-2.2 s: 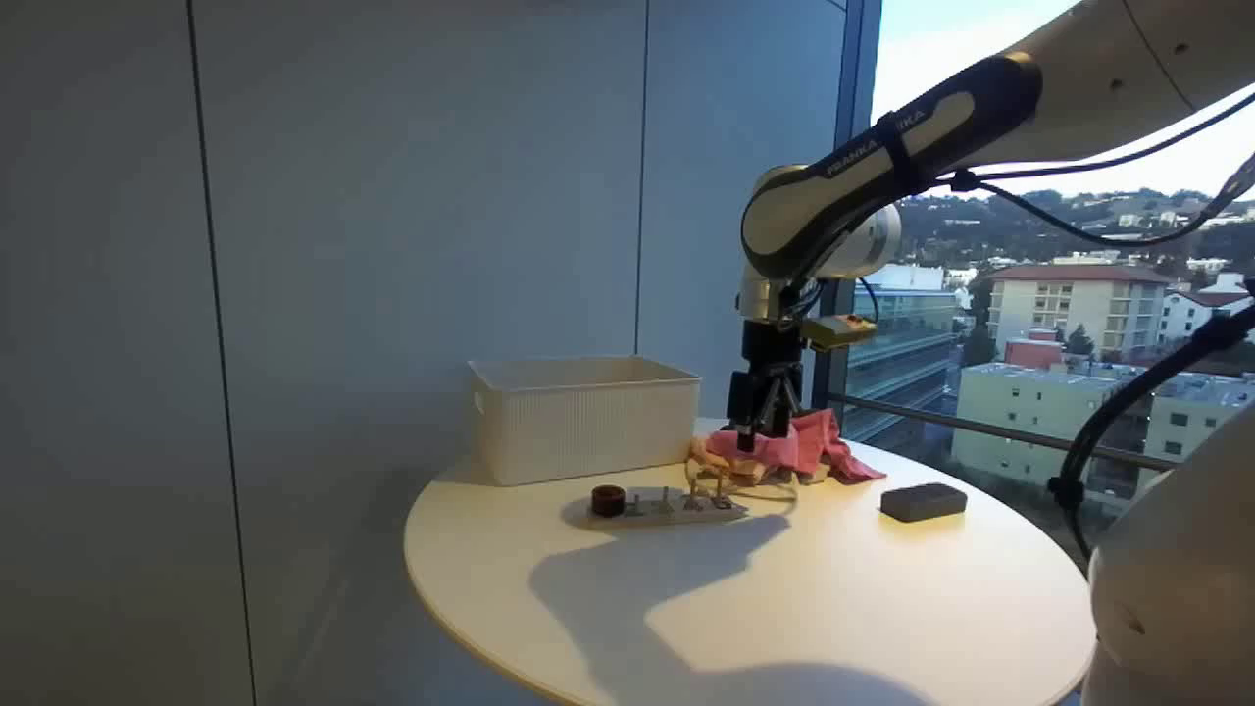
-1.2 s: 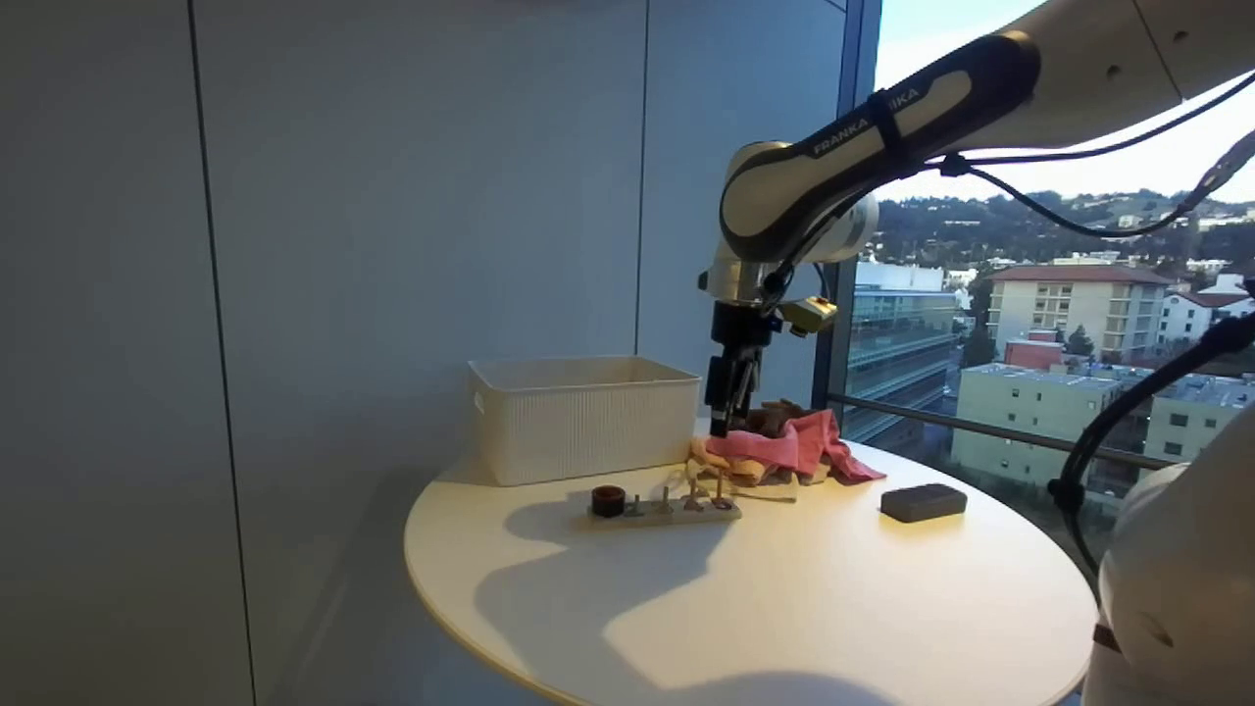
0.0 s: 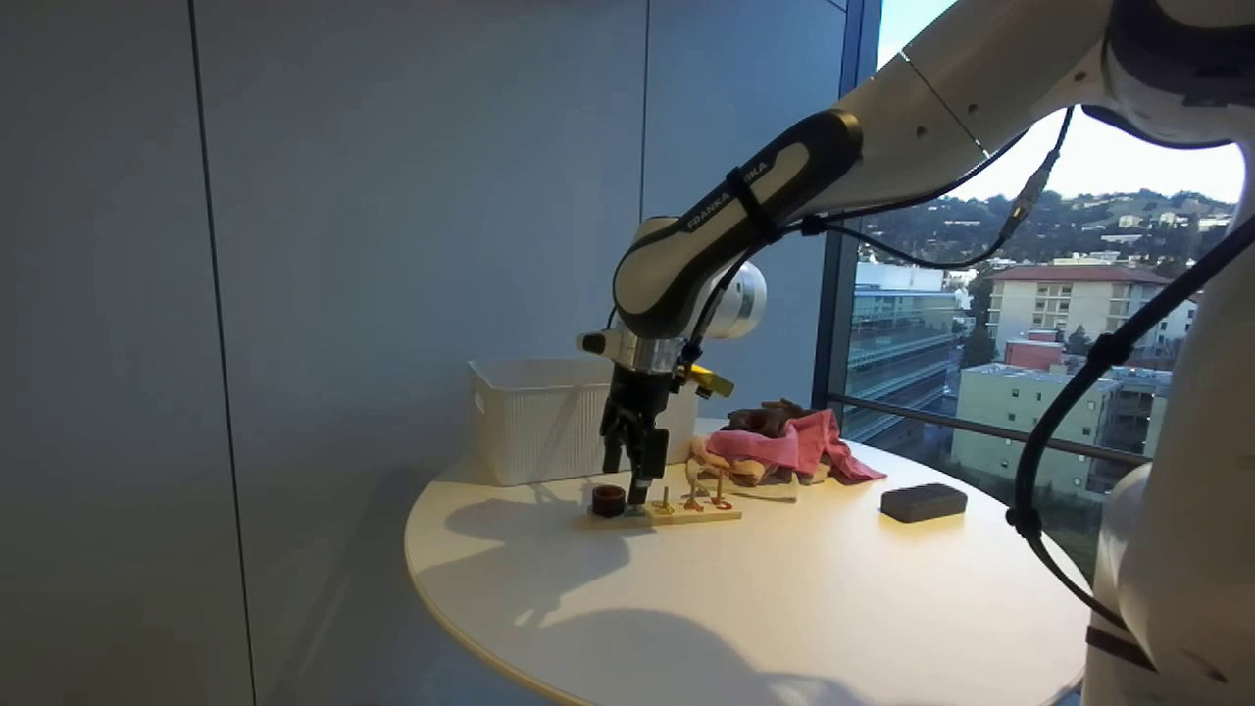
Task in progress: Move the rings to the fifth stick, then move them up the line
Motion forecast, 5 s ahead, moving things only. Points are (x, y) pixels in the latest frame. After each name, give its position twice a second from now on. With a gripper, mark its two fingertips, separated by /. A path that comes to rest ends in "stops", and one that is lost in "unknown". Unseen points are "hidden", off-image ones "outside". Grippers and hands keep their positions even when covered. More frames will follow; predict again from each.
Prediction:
dark red stacked rings: (608, 500) (607, 499) (604, 496) (602, 494) (602, 494) (602, 494) (602, 492) (603, 490) (604, 486) (608, 468) (611, 451)
gripper: (612, 473)/(637, 501) (597, 487)/(626, 519) (585, 487)/(615, 523) (582, 465)/(610, 502) (592, 449)/(620, 486) (593, 460)/(629, 494) (589, 462)/(629, 493) (585, 465)/(626, 493) (585, 473)/(618, 496) (592, 481)/(612, 494) (590, 464)/(609, 477)

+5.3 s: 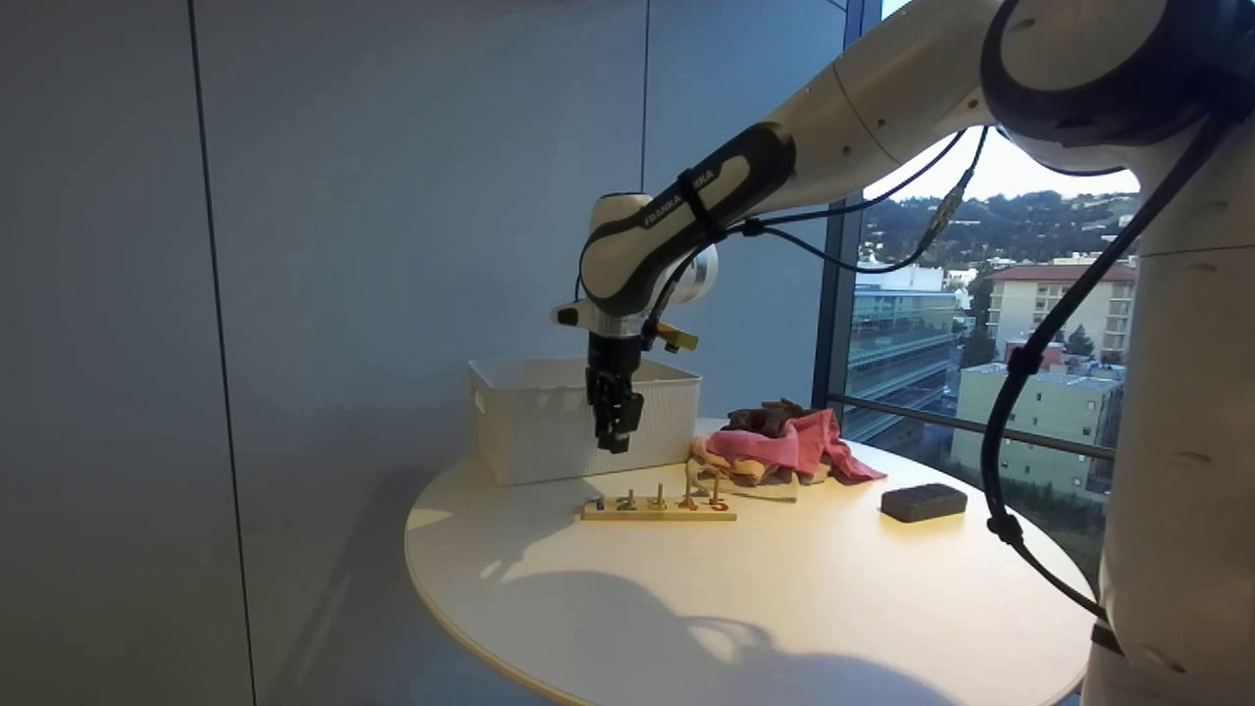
dark red stacked rings: (614, 439) (676, 424) (726, 457) (731, 468) (728, 469) (720, 481) (720, 496) stops
gripper: (604, 437)/(618, 451) (671, 415)/(676, 432) (724, 444)/(723, 466) (728, 455)/(727, 478) (726, 455)/(726, 478) (716, 461)/(718, 489) (713, 452)/(717, 492) (706, 454)/(707, 488) (708, 450)/(707, 484) (713, 453)/(713, 485) (711, 463)/(714, 492)

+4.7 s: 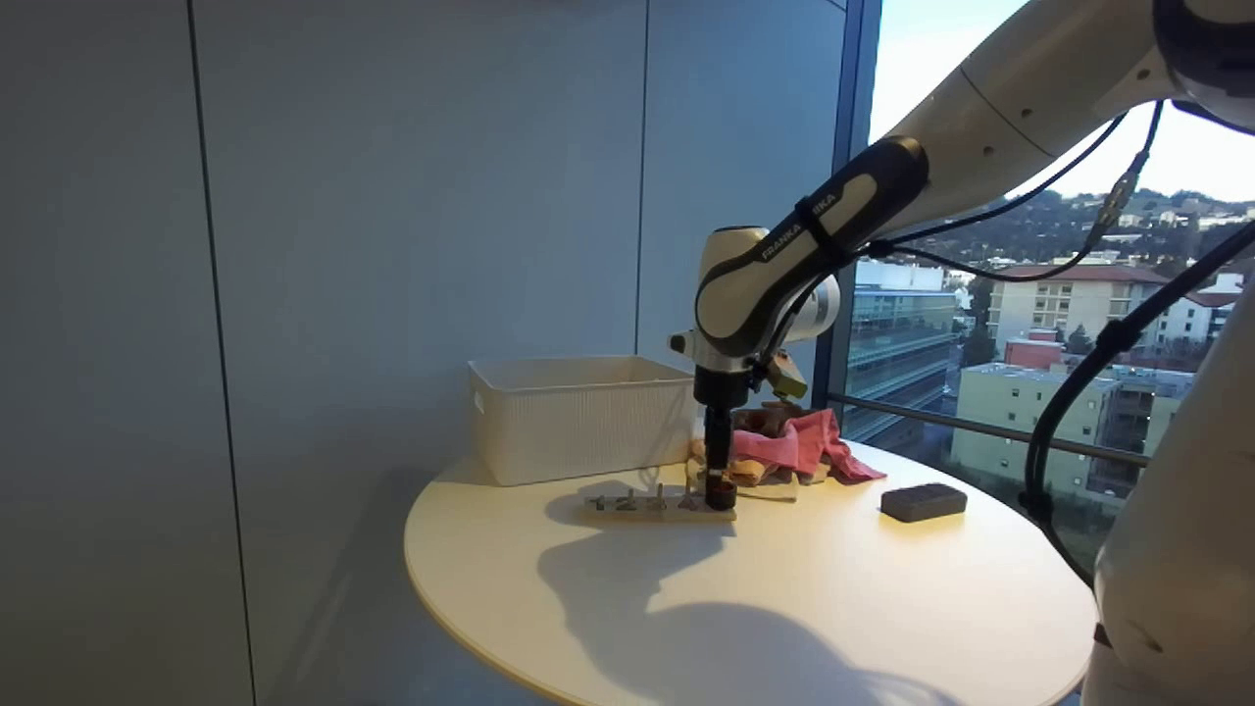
dark red stacked rings: (720, 496) (720, 496) (716, 492) (715, 489) (716, 479) (714, 453) (696, 454) (682, 458) (677, 476) (677, 486) (677, 486)
gripper: (712, 458)/(714, 487) (709, 471)/(713, 500) (706, 487)/(710, 509) (705, 489)/(708, 503) (707, 479)/(711, 493) (707, 447)/(714, 463) (688, 447)/(701, 465) (665, 452)/(681, 470) (666, 465)/(681, 483) (664, 456)/(692, 489) (665, 435)/(689, 470)

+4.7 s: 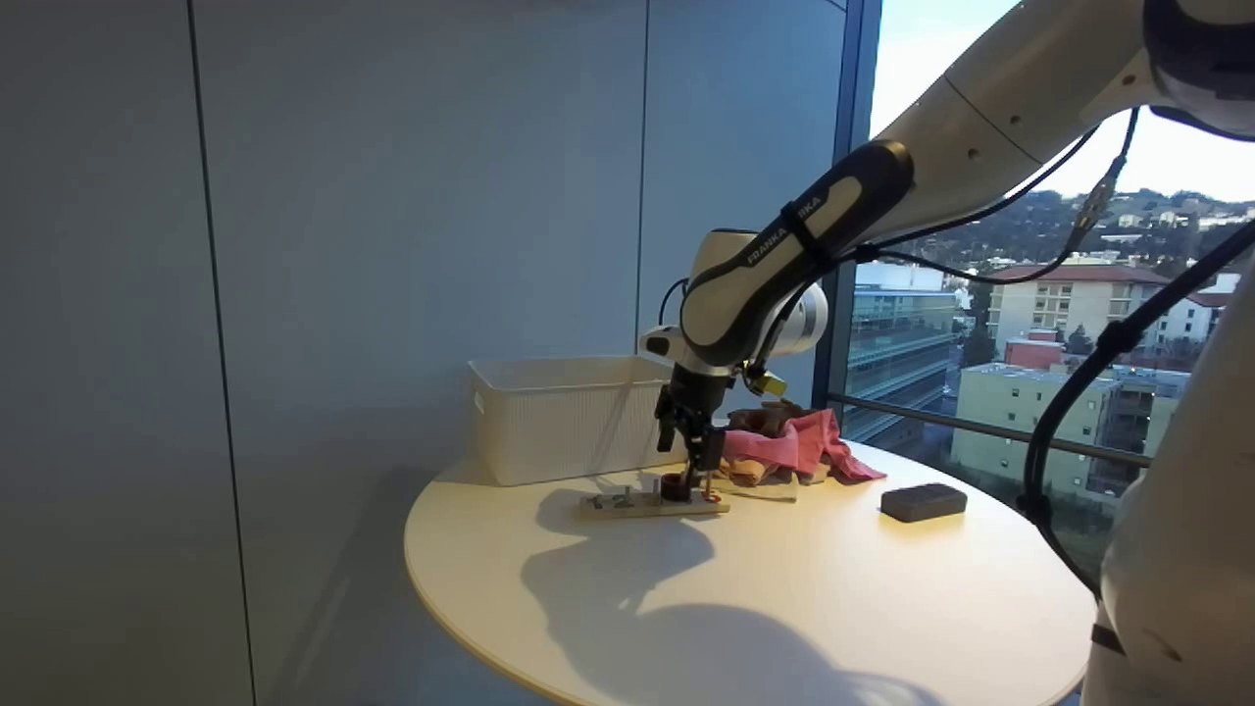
dark red stacked rings: (677, 486) (677, 486) (677, 486) (677, 486) (677, 486) (677, 486) (677, 486) (677, 484) (680, 469) (684, 452) (673, 465)
gripper: (665, 452)/(691, 485) (667, 429)/(689, 463) (667, 431)/(690, 465) (668, 445)/(691, 479) (664, 452)/(688, 485) (663, 457)/(684, 488) (665, 473)/(683, 496) (668, 480)/(681, 495) (671, 466)/(686, 482) (676, 442)/(694, 460) (660, 460)/(684, 477)

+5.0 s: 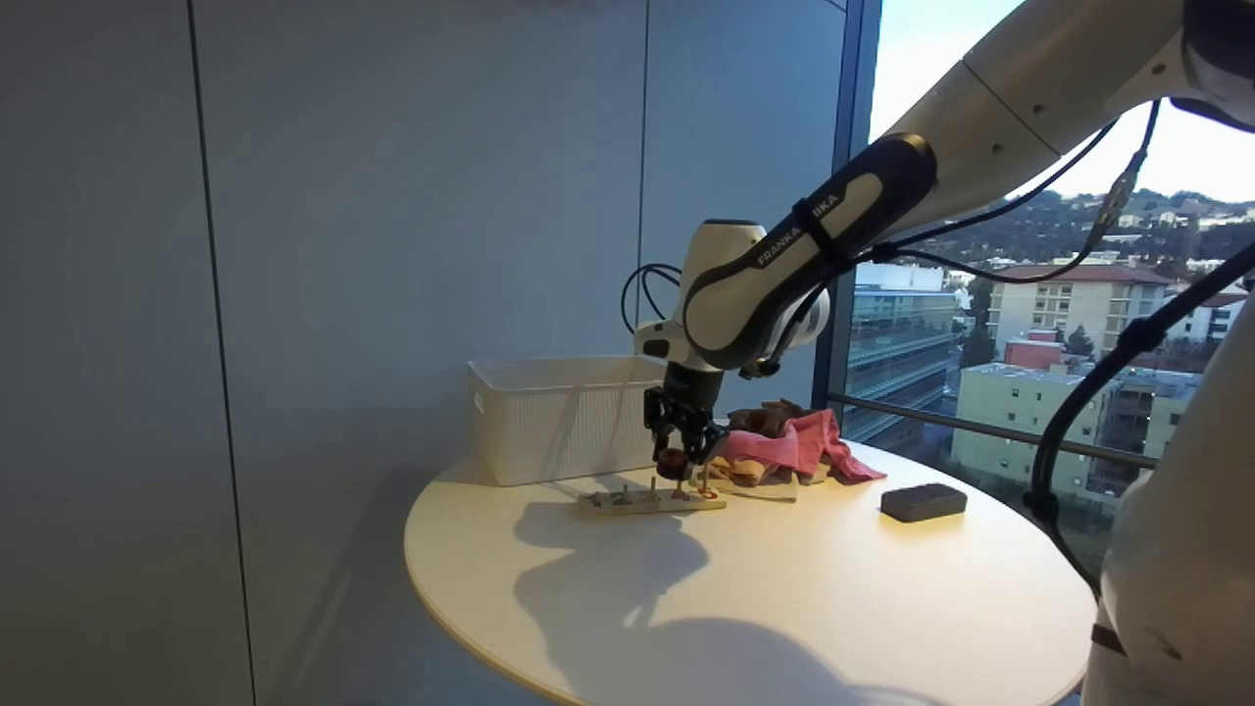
dark red stacked rings: (673, 465) (659, 470) (659, 490) stops

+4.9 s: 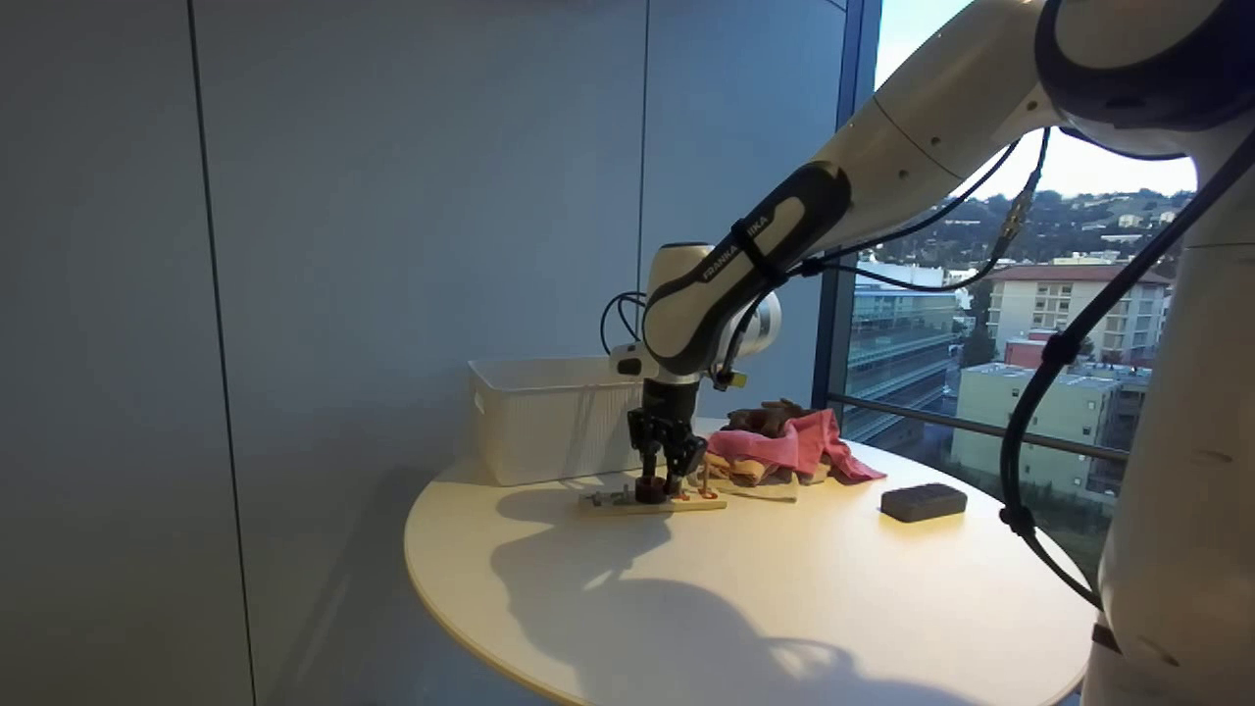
dark red stacked rings: (651, 490) (651, 473) (650, 466) (638, 476) (627, 480) (622, 485) stops
gripper: (650, 479)/(671, 492) (647, 466)/(668, 479) (648, 454)/(672, 467) (634, 465)/(660, 477) (620, 469)/(646, 481) (617, 469)/(644, 481) (606, 457)/(655, 480) (608, 437)/(655, 464) (610, 440)/(658, 466) (604, 462)/(654, 486) (594, 461)/(642, 486)

